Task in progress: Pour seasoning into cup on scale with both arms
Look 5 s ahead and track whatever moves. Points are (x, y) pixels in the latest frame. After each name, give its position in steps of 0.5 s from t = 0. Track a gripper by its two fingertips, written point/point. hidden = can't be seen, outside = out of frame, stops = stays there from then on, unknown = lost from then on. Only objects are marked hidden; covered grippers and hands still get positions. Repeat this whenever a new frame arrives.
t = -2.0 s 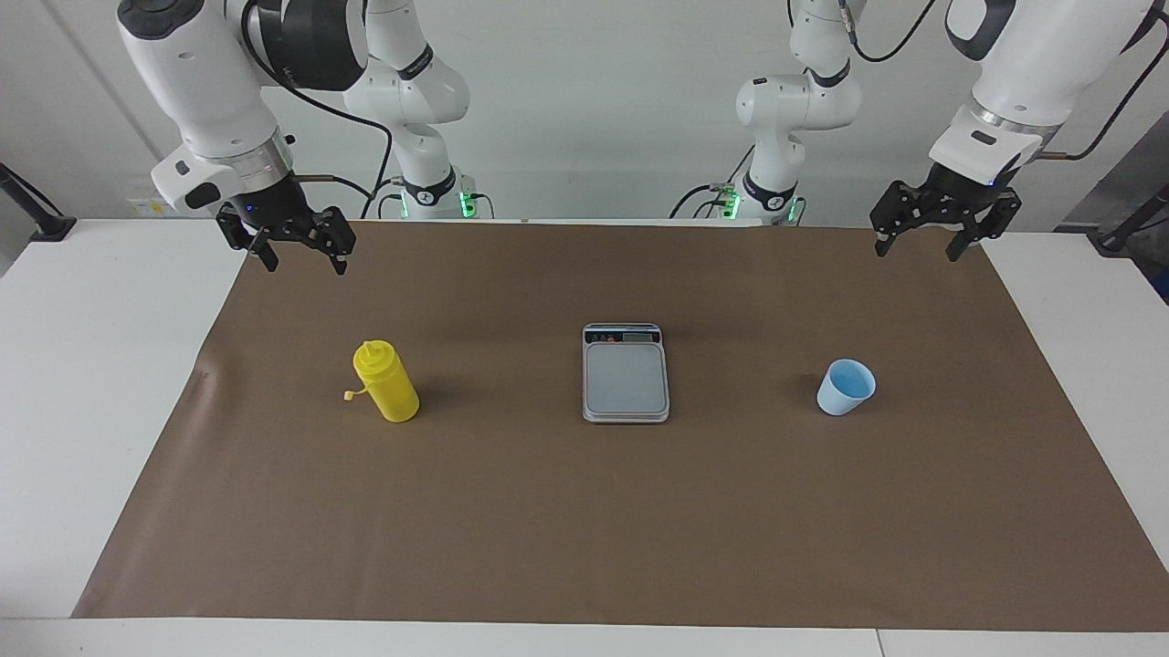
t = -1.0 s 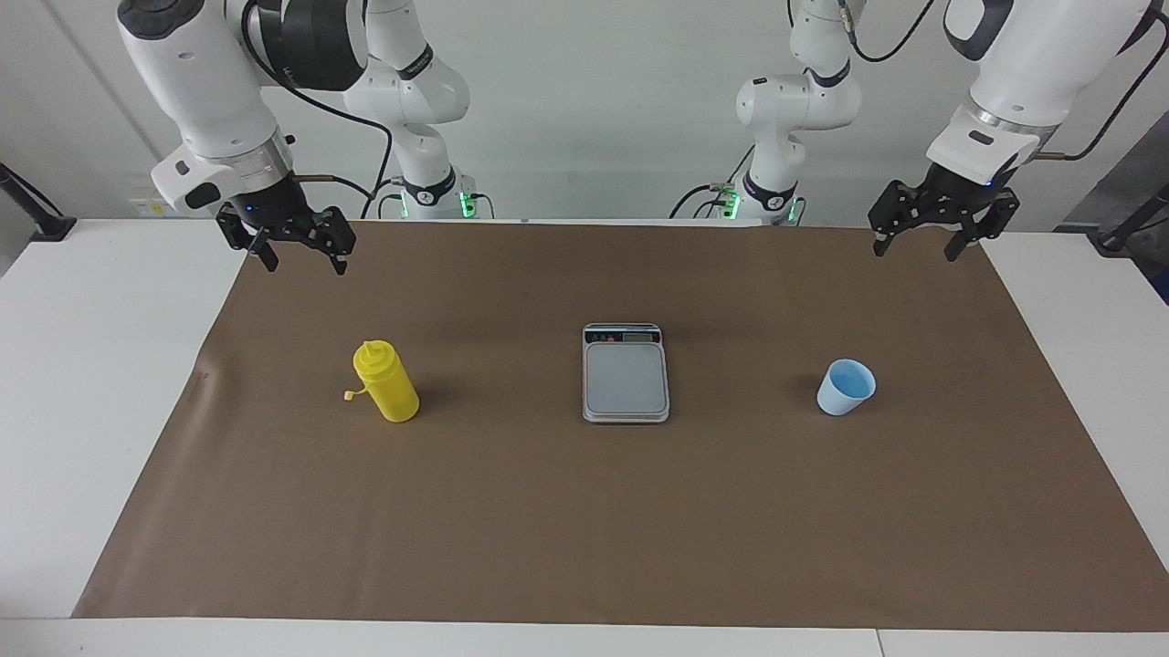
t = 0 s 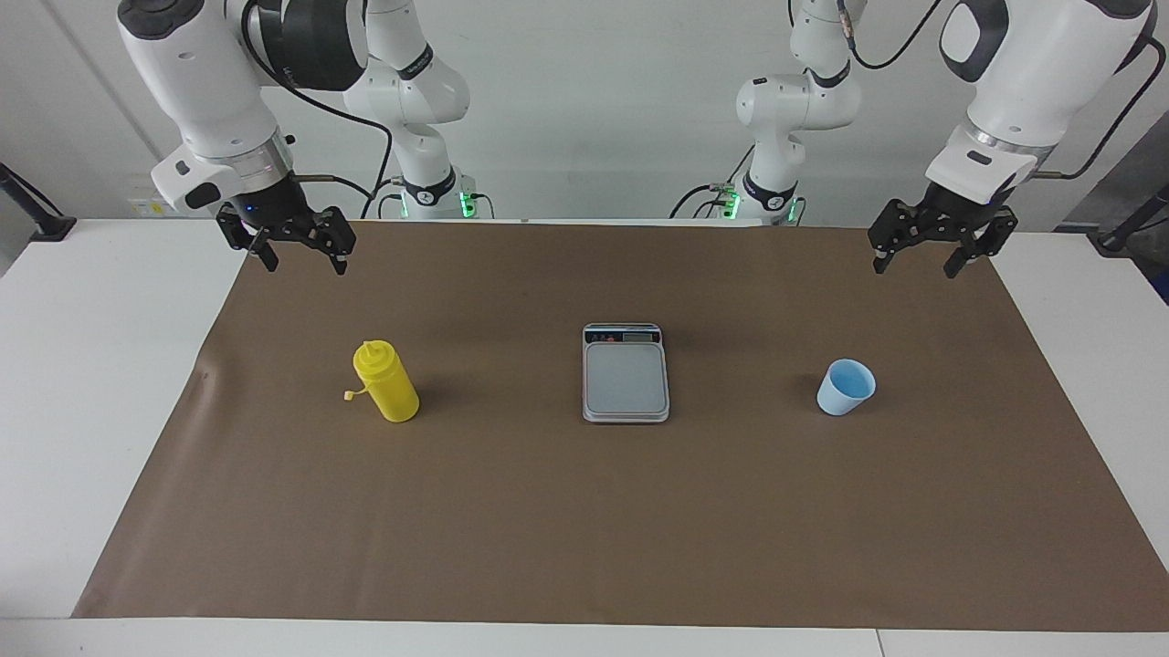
light blue cup: (846, 387) (846, 387) (846, 387) (846, 387) (848, 388) (841, 383) (806, 371) (700, 372) (641, 372) (633, 374) (632, 373)
robot's left gripper: (884, 269)/(950, 271) (894, 359)/(954, 357) (870, 379)/(920, 373) (854, 389)/(901, 383) (863, 394)/(879, 392) (886, 389)/(888, 389) (820, 372)/(822, 371) (711, 369)/(713, 368) (656, 375)/(658, 375) stops

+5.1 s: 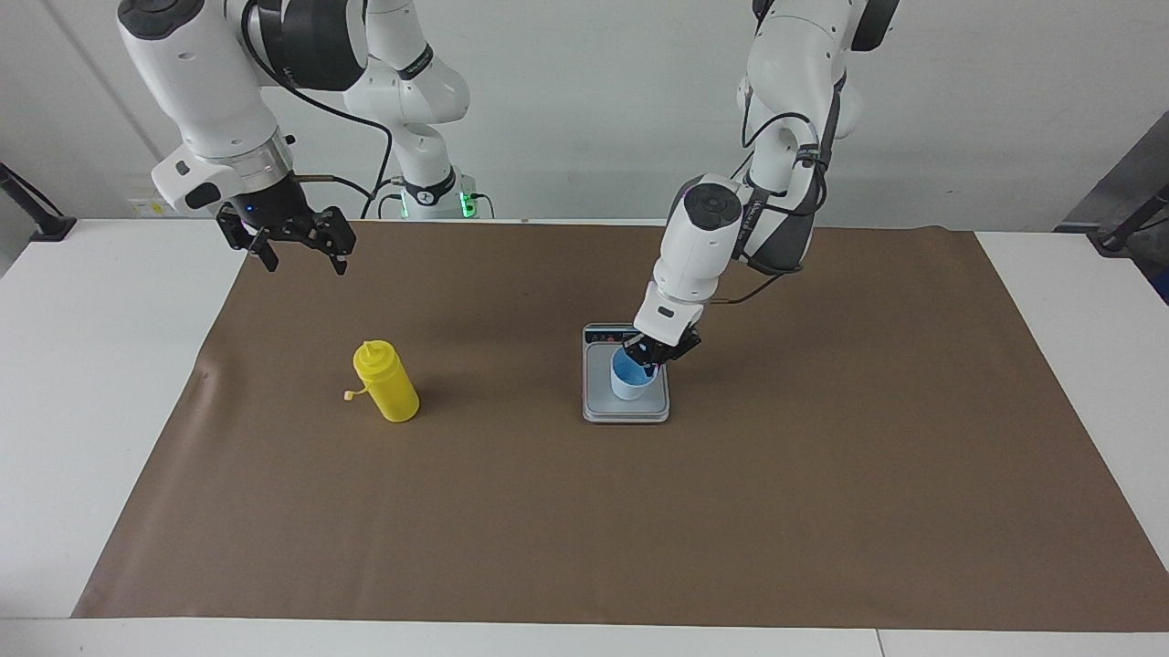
robot's left gripper: (651, 374)/(653, 374) (650, 367)/(690, 359) (737, 359)/(790, 349) (823, 334)/(881, 331) (870, 304)/(932, 304) (888, 276)/(953, 277) (894, 256)/(960, 258) stops
robot's right gripper: (275, 266)/(339, 270) (271, 267)/(335, 269) (263, 292)/(326, 279) (268, 325)/(323, 296) (297, 358)/(342, 319) (325, 377)/(363, 335) (346, 386)/(381, 345) (362, 406)/(396, 365) (376, 408)/(409, 366) (381, 408)/(405, 378) (393, 403)/(412, 378)

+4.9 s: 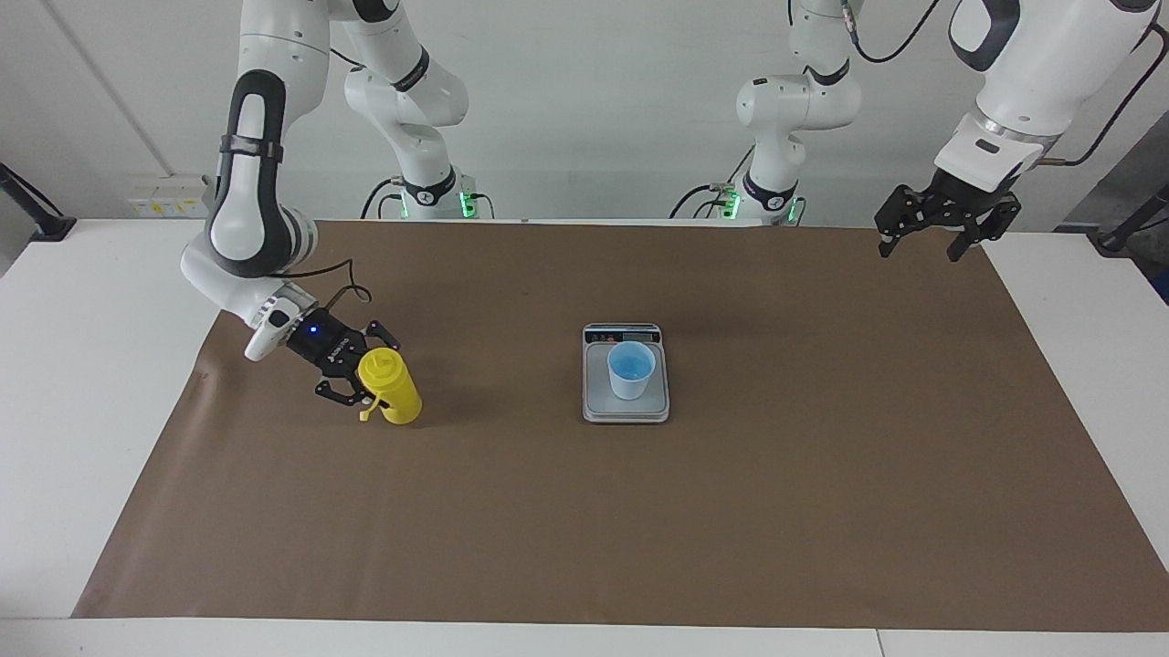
yellow squeeze bottle: (389, 385) (423, 380) (450, 376) (494, 373) (527, 372) (550, 374) (560, 373) stops
robot's right gripper: (390, 406)/(409, 382) (411, 400)/(430, 375) (441, 398)/(458, 375) (486, 393)/(502, 372) (523, 386)/(532, 368) (547, 390)/(546, 377) (564, 385)/(555, 374) stops

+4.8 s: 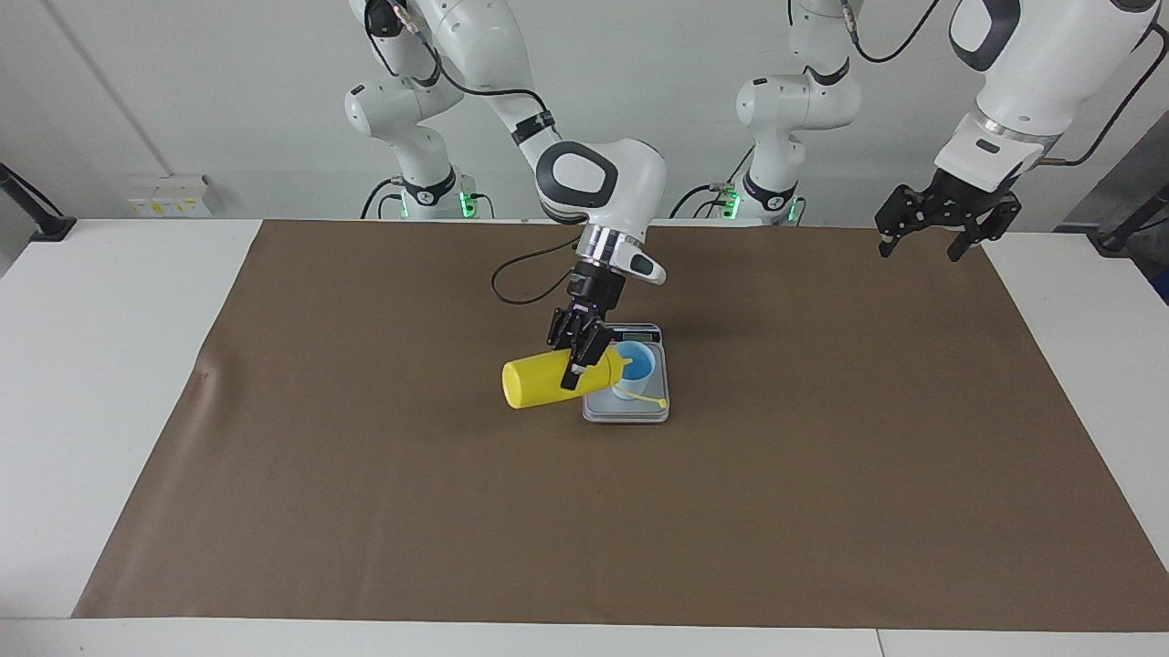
yellow squeeze bottle: (563, 376) (554, 367) (534, 358) (505, 355) (458, 364) (403, 367) (391, 368) stops
robot's right gripper: (567, 389)/(554, 380) (552, 382)/(549, 372) (534, 372)/(543, 358) (490, 375)/(507, 357) (457, 386)/(477, 363) (390, 390)/(413, 367) (392, 389)/(415, 368) (397, 390)/(419, 370) (390, 396)/(413, 378) (392, 398)/(414, 380) (371, 401)/(415, 369)

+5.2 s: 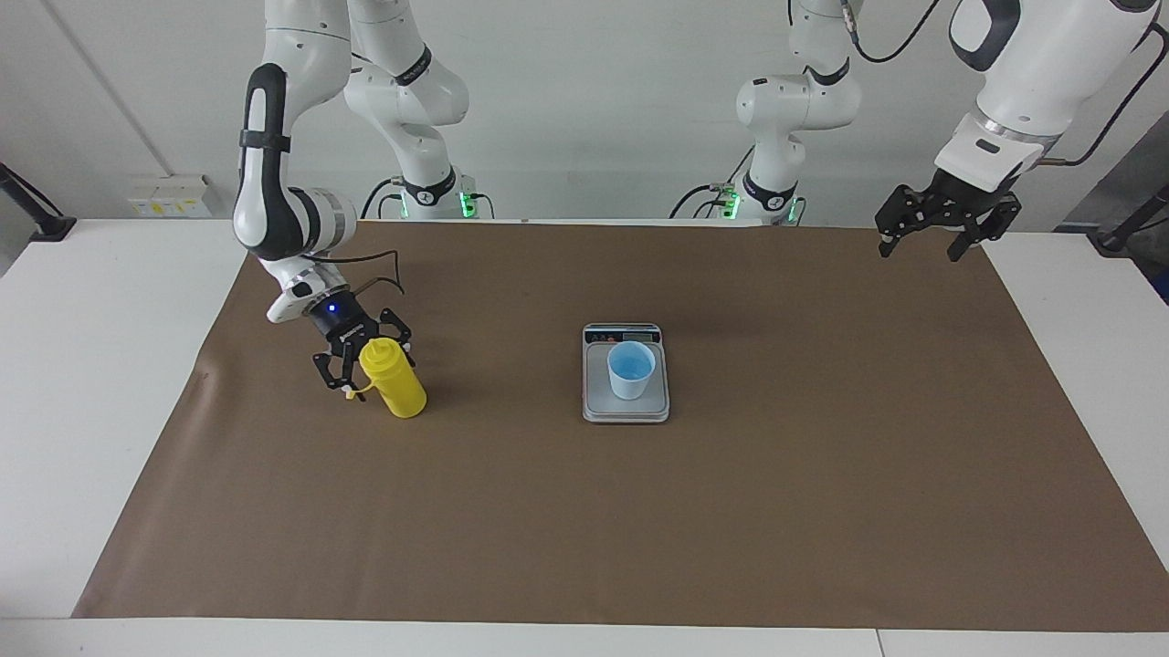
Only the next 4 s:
robot's right gripper: (368, 400)/(413, 368) (355, 391)/(403, 359) (359, 381)/(407, 346) (357, 366)/(403, 330) (336, 341)/(385, 306) (297, 309)/(352, 274) (327, 269)/(391, 247) (339, 246)/(406, 240) (292, 233)/(360, 236)

